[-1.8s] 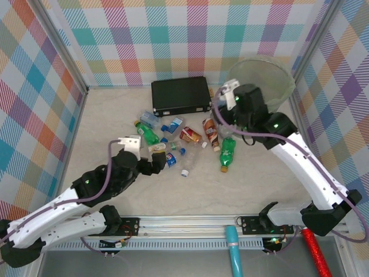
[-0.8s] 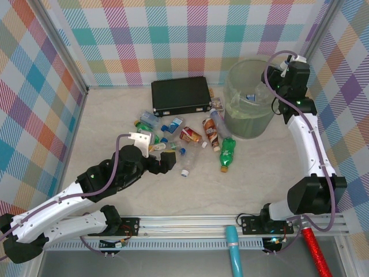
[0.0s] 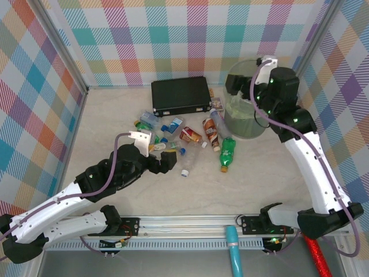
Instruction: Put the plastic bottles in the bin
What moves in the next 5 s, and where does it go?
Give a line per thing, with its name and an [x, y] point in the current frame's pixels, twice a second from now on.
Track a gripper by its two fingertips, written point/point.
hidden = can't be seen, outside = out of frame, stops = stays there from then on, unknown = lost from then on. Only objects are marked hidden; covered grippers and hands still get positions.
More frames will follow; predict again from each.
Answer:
green bottle with yellow cap: [227, 154] [227, 154] [227, 154] [227, 154] [227, 153] [224, 151] [222, 148] [224, 122] [243, 84] [270, 72] [277, 72]
robot's left gripper: [154, 144]/[175, 151] [153, 145]/[172, 152] [152, 147]/[171, 154] [149, 148]/[168, 155] [148, 148]/[167, 155] [147, 148]/[167, 154] [142, 145]/[164, 151] [140, 140]/[162, 145] [142, 139]/[164, 144] [140, 139]/[162, 144] [136, 140]/[157, 145]
robot's right gripper: [232, 75]/[255, 76] [213, 128]/[235, 127] [215, 151]/[236, 153] [220, 149]/[236, 153] [222, 150]/[235, 154] [223, 151]/[233, 154] [216, 147]/[228, 148] [218, 121]/[230, 120] [236, 79]/[251, 78] [270, 63]/[283, 66] [274, 66]/[288, 69]

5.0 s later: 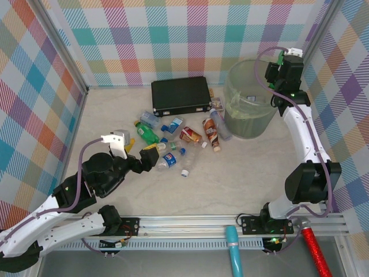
green bottle with yellow cap: [277, 72] [270, 95] stops
clear bottle with white cap: [190, 159] [190, 159] [190, 159] [190, 159] [190, 159] [189, 158] [187, 148] [186, 143] [188, 144] [191, 142] [202, 130]
robot's left gripper: [136, 140]/[157, 145] [136, 141]/[157, 146] [145, 142]/[167, 148] [163, 153]/[184, 159] [177, 168]/[188, 171] [182, 171]/[186, 172] [180, 165]/[185, 167] [179, 157]/[183, 159] [182, 159]/[186, 162] [179, 157]/[188, 162] [155, 144]/[176, 151]
robot's right gripper: [274, 66]/[288, 69] [269, 67]/[291, 71] [267, 68]/[291, 75] [228, 104]/[249, 106] [228, 115]/[249, 117] [227, 119]/[248, 121] [218, 123]/[235, 125] [199, 130]/[211, 133] [191, 133]/[201, 136] [192, 133]/[199, 135] [210, 103]/[219, 104]

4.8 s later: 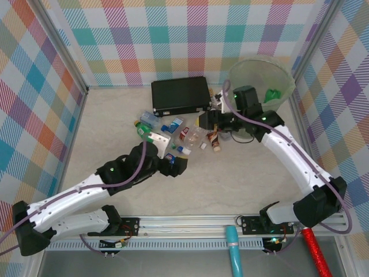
clear bottle with white cap: [194, 137] [215, 119] [236, 100] [258, 82] [251, 92] [250, 96] stops
robot's left gripper: [166, 149]/[185, 158] [147, 145]/[168, 152] [142, 148]/[163, 153] [132, 150]/[153, 154] [125, 151]/[147, 155] [128, 151]/[150, 155] [149, 152]/[170, 156] [181, 155]/[196, 154] [202, 155]/[214, 154] [211, 152]/[222, 151] [210, 150]/[221, 148]
robot's right gripper: [198, 123]/[206, 124] [234, 75]/[245, 78] [255, 58]/[270, 59] [260, 64]/[273, 64] [254, 62]/[277, 63] [255, 60]/[278, 62] [248, 76]/[271, 80] [248, 107]/[269, 112] [244, 128]/[263, 133] [246, 136]/[265, 140] [246, 137]/[265, 141]

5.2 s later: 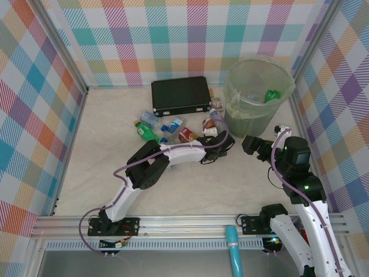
brown coffee bottle: [211, 133] [210, 133] [205, 132] [205, 134] [208, 140] [209, 143] [217, 122] [239, 93] [262, 69] [260, 73] [259, 77]
robot's left gripper: [211, 149]/[220, 147] [211, 149]/[216, 147] [205, 150]/[211, 150] [201, 153]/[207, 155] [202, 157]/[207, 160] [202, 160]/[207, 163] [187, 151]/[205, 162] [165, 145]/[187, 152] [151, 147]/[173, 152] [142, 150]/[163, 154] [137, 151]/[159, 154]
robot's right gripper: [246, 137]/[265, 141] [245, 137]/[263, 142] [239, 133]/[256, 137] [226, 125]/[238, 128] [210, 128]/[221, 133] [209, 129]/[216, 132] [215, 113]/[223, 114] [237, 76]/[250, 77] [263, 57]/[277, 59] [262, 60]/[276, 62] [260, 68]/[273, 70]

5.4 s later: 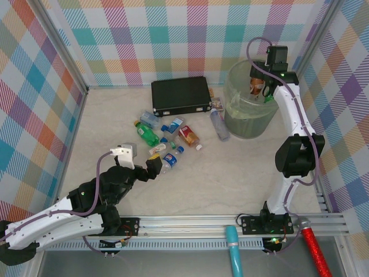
clear bottle with pink label: [220, 125] [220, 125] [220, 125] [220, 125] [220, 125] [220, 125] [217, 125] [212, 120] [210, 121] [211, 127] [212, 133]
robot's left gripper: [137, 151]/[159, 155] [146, 153]/[167, 157] [178, 151]/[198, 152] [201, 148]/[217, 145] [210, 142]/[224, 137] [215, 138]/[229, 132] [218, 134]/[226, 131] [207, 135]/[216, 132] [204, 140]/[213, 143] [202, 144]/[211, 150] [202, 147]/[211, 153]
robot's right gripper: [258, 68]/[276, 71] [258, 64]/[281, 69] [257, 87]/[278, 94] [254, 115]/[273, 121] [252, 121]/[270, 126] [250, 122]/[268, 127] [250, 123]/[267, 129] [244, 121]/[260, 127] [230, 106]/[242, 111] [214, 111]/[224, 112] [214, 110]/[222, 111]

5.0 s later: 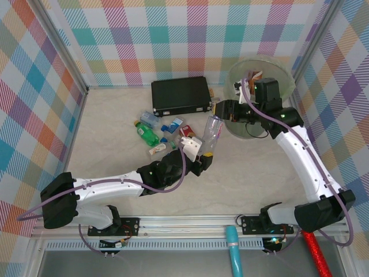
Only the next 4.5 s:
brown coffee bottle: [254, 84] [254, 84] [254, 84] [254, 84] [254, 84] hidden hidden hidden hidden [262, 88]
clear bottle with pink label: [212, 133] [212, 133] [224, 113] [244, 86] [248, 73] [240, 82] [237, 86] stops
robot's left gripper: [202, 147]/[211, 153] [202, 147]/[211, 153] [188, 140]/[209, 152] [166, 139]/[188, 146] [156, 143]/[179, 148] [146, 145]/[169, 149] [146, 146]/[168, 150] [144, 146]/[167, 150] [151, 152]/[173, 152] [177, 153]/[194, 151]
robot's right gripper: [214, 110]/[222, 111] [215, 113]/[220, 113] [224, 97]/[229, 97] [254, 62]/[261, 62] [252, 46]/[259, 46] [240, 69]/[246, 69] [236, 76]/[244, 76] [236, 70]/[254, 70] [229, 81]/[251, 81] [223, 112]/[244, 111]

